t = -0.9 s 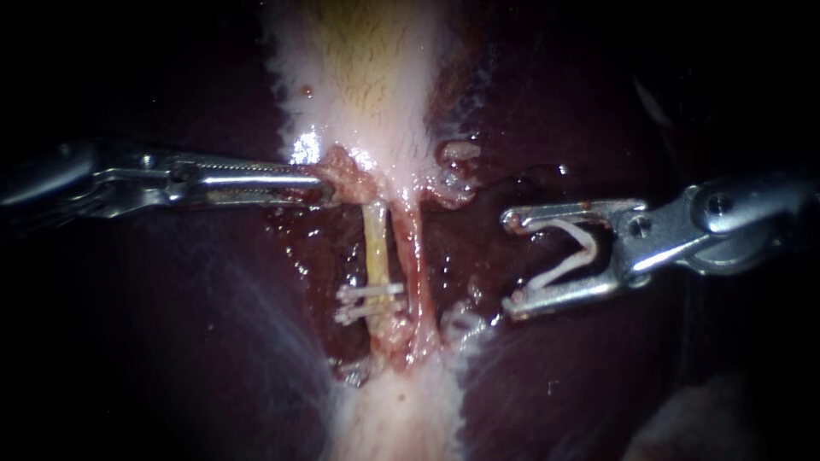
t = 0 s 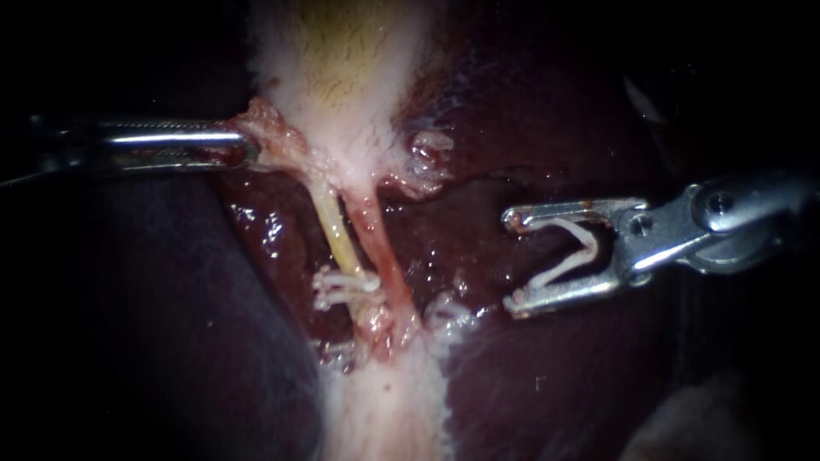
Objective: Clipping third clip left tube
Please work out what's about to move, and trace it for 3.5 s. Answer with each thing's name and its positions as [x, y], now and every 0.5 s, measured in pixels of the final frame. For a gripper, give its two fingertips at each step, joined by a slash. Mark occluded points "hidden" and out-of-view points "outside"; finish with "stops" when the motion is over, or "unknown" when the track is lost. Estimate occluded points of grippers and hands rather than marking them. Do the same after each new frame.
white surgical clip: [562, 252] [511, 252] [418, 256] [392, 252] [362, 239] [336, 230] [323, 218] [317, 205]
yellow cystic duct: [343, 250] [343, 250] [343, 250] [343, 250] [342, 249] [339, 248] [335, 237] [335, 230]
right gripper: [504, 219]/[505, 305] [456, 219]/[445, 306] [373, 222]/[357, 303] [355, 222]/[327, 296] [325, 209]/[307, 280] [299, 204]/[286, 271] [278, 192]/[264, 257] [273, 185]/[259, 236]

